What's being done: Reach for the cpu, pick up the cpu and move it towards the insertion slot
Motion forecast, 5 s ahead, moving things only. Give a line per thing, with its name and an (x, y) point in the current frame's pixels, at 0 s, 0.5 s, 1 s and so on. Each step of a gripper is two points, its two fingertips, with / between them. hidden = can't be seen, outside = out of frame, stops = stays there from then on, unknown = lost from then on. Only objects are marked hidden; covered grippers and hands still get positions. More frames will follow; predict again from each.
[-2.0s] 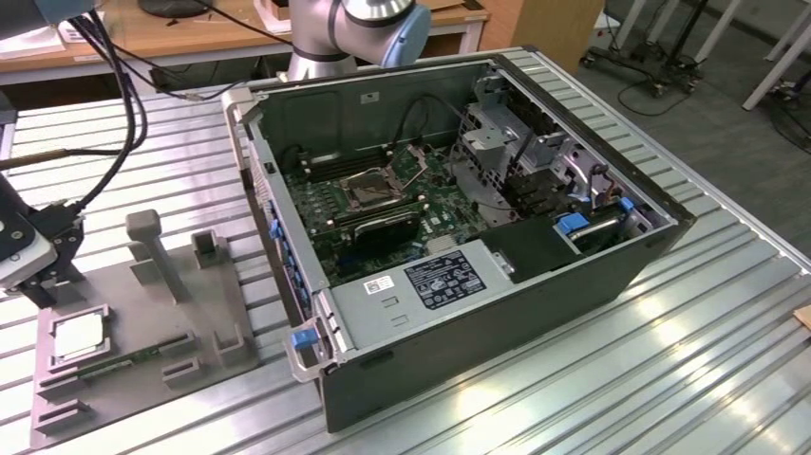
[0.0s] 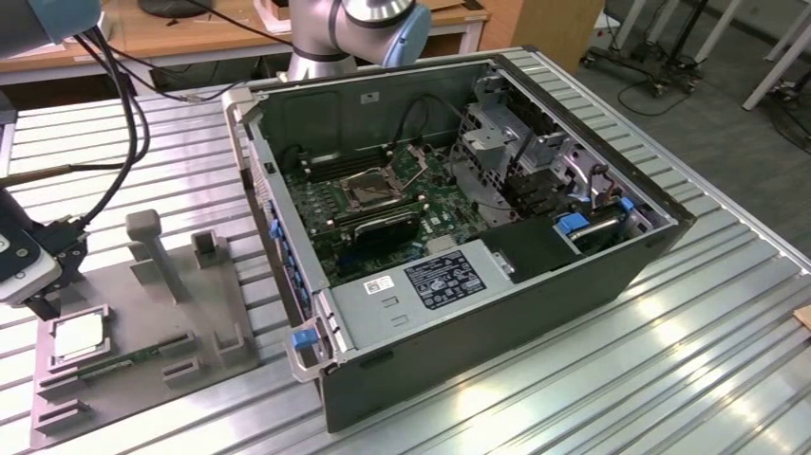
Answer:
gripper: (74, 325)/(74, 325) (75, 325)/(74, 325) (75, 325)/(74, 325) (76, 326)/(76, 327) (79, 330)/(78, 330) (81, 333)/(81, 333) (82, 334)/(82, 334) stops

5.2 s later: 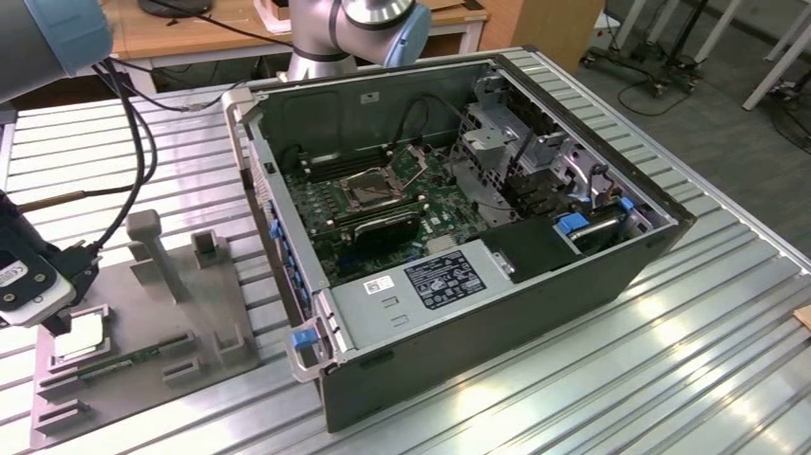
gripper: (85, 339)/(85, 339) (93, 336)/(77, 341) (102, 332)/(67, 344) (109, 328)/(57, 347) (111, 327)/(54, 348) (112, 328)/(55, 348) (115, 330)/(59, 350) (118, 333)/(63, 353) (120, 335)/(66, 354) stops

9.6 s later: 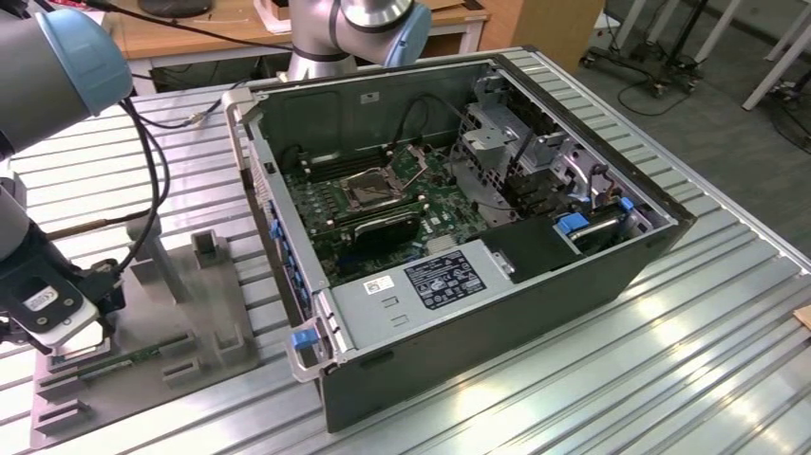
silver square CPU: (79, 335) (79, 335) (79, 334) (79, 334) (79, 334) (78, 332) (75, 329) (70, 324) (66, 320) (61, 315) (56, 311)
gripper: (126, 336)/(74, 355) (126, 336)/(74, 355) (126, 336)/(74, 355) (122, 338)/(80, 353) (122, 338)/(80, 353) (122, 338)/(80, 353) (120, 336)/(77, 351) (116, 332)/(73, 348) (112, 328)/(67, 344) (107, 323)/(61, 339) (102, 318)/(55, 334)

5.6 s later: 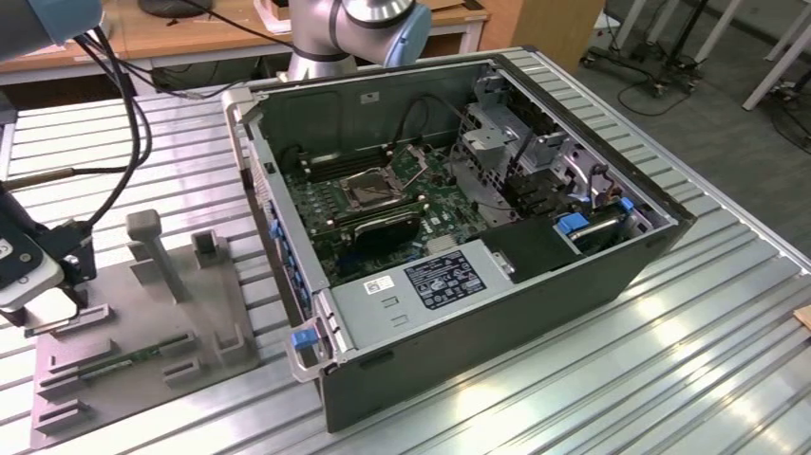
silver square CPU: (51, 306) (49, 304) (47, 302) (45, 300) (41, 297) (35, 292) (32, 289) (30, 286) (25, 281) (21, 277) (17, 273)
gripper: (99, 315)/(51, 331) (98, 315)/(50, 331) (98, 315)/(50, 331) (96, 313)/(48, 329) (92, 308)/(42, 324) (89, 305)/(39, 322) (85, 302)/(34, 318) (85, 302)/(34, 318) (83, 300)/(31, 316) (78, 295)/(26, 312) (74, 291)/(20, 308)

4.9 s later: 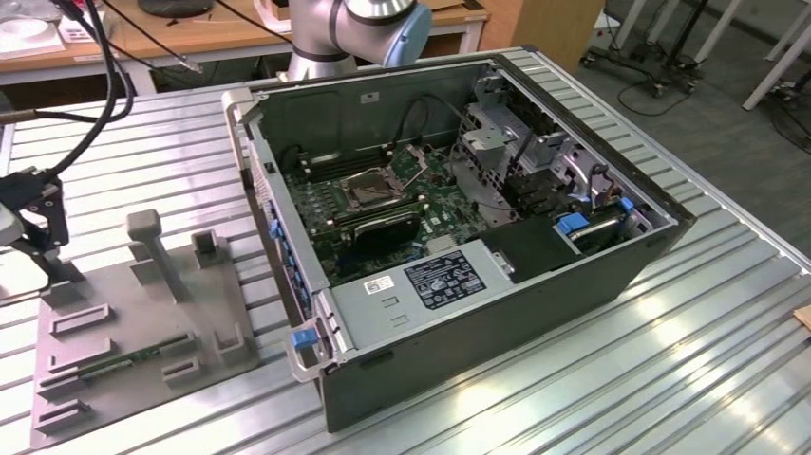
silver square CPU: (18, 273) (14, 271) (11, 268) (9, 265) (7, 262) (5, 259) (3, 258) stops
gripper: (75, 292)/(21, 309) (72, 289)/(18, 306) (69, 287)/(15, 303) (67, 284)/(12, 301) (65, 282)/(9, 299) (63, 280)/(6, 297) (61, 279)/(5, 296) (60, 278)/(3, 295) (59, 276)/(2, 293) stops

